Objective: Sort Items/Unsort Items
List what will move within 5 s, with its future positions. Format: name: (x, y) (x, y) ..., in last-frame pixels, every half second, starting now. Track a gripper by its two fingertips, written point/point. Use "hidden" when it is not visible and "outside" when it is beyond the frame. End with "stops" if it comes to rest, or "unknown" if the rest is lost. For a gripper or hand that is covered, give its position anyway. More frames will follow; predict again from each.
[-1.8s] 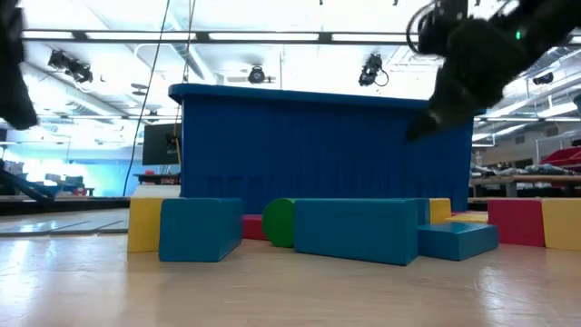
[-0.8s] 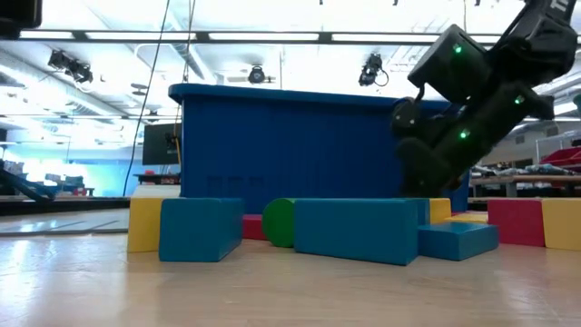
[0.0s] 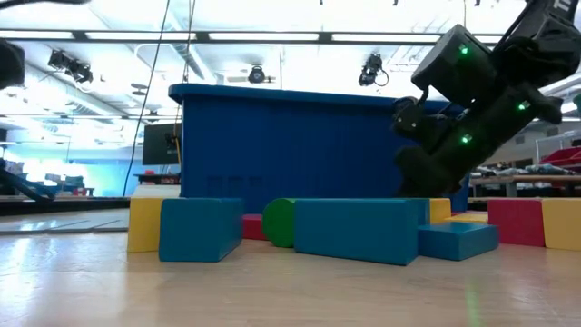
gray slotted divider: (192, 219) (189, 219) (189, 219) (188, 219) (186, 220) (186, 220) (186, 220) (197, 220) (207, 219) (218, 219) (231, 220)
robot's left gripper: outside outside (16, 236)/(33, 228) (24, 233)/(41, 224) (84, 156)/(94, 141) (39, 126)/(40, 124) (9, 190)/(9, 190) (13, 237)/(13, 237) (24, 236)/(24, 236) (49, 235)/(49, 235) (98, 243)/(98, 243)
robot's right gripper: (387, 212)/(387, 212) (396, 215)/(396, 215) (384, 217)/(384, 217) (383, 218)/(383, 218) (374, 213)/(374, 213) (373, 213)/(373, 213) (370, 205)/(370, 206) (387, 215)/(382, 209) (381, 214)/(384, 224) (371, 202)/(375, 214) (354, 177)/(355, 190)

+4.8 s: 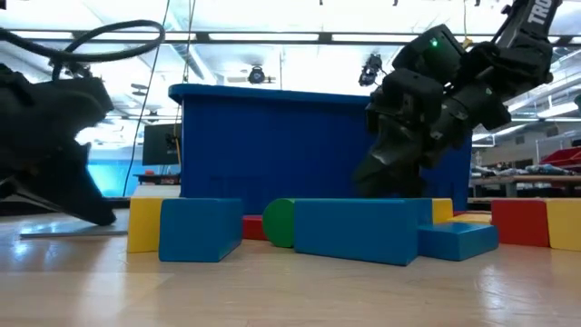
gray slotted divider: (229, 220) (232, 220) (232, 220) (230, 220) (230, 212) (248, 172) (242, 175) (232, 157) (244, 158) (250, 172) (254, 183)
red block: (521, 223) (521, 223) (521, 223) (521, 223) (521, 223) (521, 223) (524, 223) (534, 223) stops
robot's left gripper: (92, 243)/(92, 243) (98, 242)/(98, 242) (99, 242)/(99, 242) (102, 238)/(102, 238) (107, 235)/(107, 235) (117, 230)/(117, 230) stops
robot's right gripper: (354, 177)/(355, 191) (364, 176)/(366, 181) (425, 204)/(425, 204) (413, 227)/(413, 227) (406, 225)/(406, 225) (388, 210)/(388, 210) (380, 199)/(380, 201) (376, 179)/(369, 178) (370, 141)/(369, 130) (365, 110)/(366, 97) (379, 101)/(381, 86)

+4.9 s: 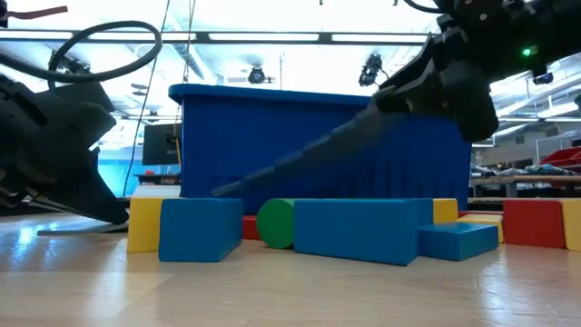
gray slotted divider: (254, 183) (254, 185) (254, 198) (254, 211) (255, 219) (256, 219) (258, 218) (259, 218) (259, 218) (248, 219) (250, 182)
red block: (534, 223) (534, 223) (534, 223) (534, 223) (535, 223) (536, 223) (536, 223) (536, 223) (536, 223) (536, 223) (547, 224)
small yellow block: (441, 217) (441, 217) (441, 217) (441, 217) (436, 217) (428, 217) stops
robot's right gripper: (377, 102)/(380, 87) (364, 113)/(364, 100) (362, 127)/(362, 125) (420, 205)/(412, 196) (414, 225)/(402, 209) (413, 223)/(398, 207) (406, 216)/(394, 204) (401, 199)/(398, 189) (428, 228)/(427, 227) (418, 226)/(418, 226) (409, 204)/(409, 204)

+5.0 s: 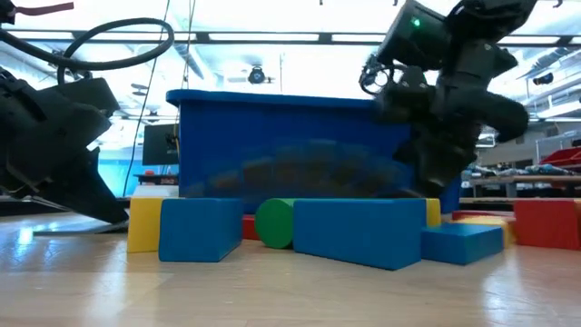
gray slotted divider: (250, 182) (251, 180) (253, 183) (255, 187) (255, 186) (251, 182) (250, 179) (250, 178) (250, 176) (236, 156) (229, 158)
robot's left gripper: (122, 233)/(122, 233) (122, 233)/(122, 233) (122, 233)/(123, 233) (123, 233)/(123, 233) (124, 233)/(124, 233) (123, 233)/(123, 233) (124, 233)/(124, 233) (123, 233)/(123, 233) (126, 231)/(126, 231) (164, 172)/(165, 173) (260, 32)/(269, 26)
robot's right gripper: (409, 204)/(409, 204) (408, 199)/(400, 196) (409, 184)/(394, 170) (401, 142)/(393, 124) (379, 105)/(375, 87) (373, 95)/(374, 81) (367, 87)/(377, 89) (365, 86)/(377, 99) (370, 89)/(376, 82) (365, 93)/(372, 86) (361, 91)/(369, 84)

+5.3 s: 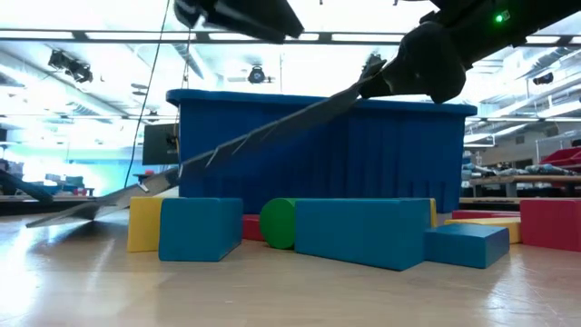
gray slotted divider: (224, 159) (224, 159) (223, 159) (221, 158) (224, 139) (228, 115) (227, 62) (247, 44) (300, 6) (340, 0) hidden
robot's left gripper: (286, 39)/(302, 33) (292, 74)/(314, 78) (289, 98)/(310, 106) (293, 112)/(312, 129) (298, 96)/(299, 97) (300, 49)/(300, 49) outside outside outside outside outside
robot's right gripper: (361, 90)/(368, 83) (361, 90)/(368, 83) (360, 89)/(368, 82) (359, 88)/(367, 82) (359, 88)/(366, 82) (372, 36)/(375, 38) outside outside outside outside outside

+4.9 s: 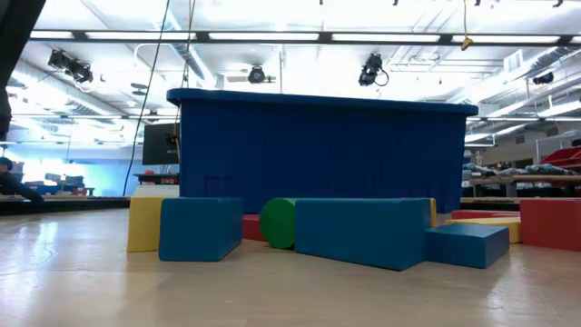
gray slotted divider: hidden (322, 0) (286, 5) (300, 25) hidden (379, 0) (363, 0) (339, 5) (326, 25) (324, 29) (330, 38)

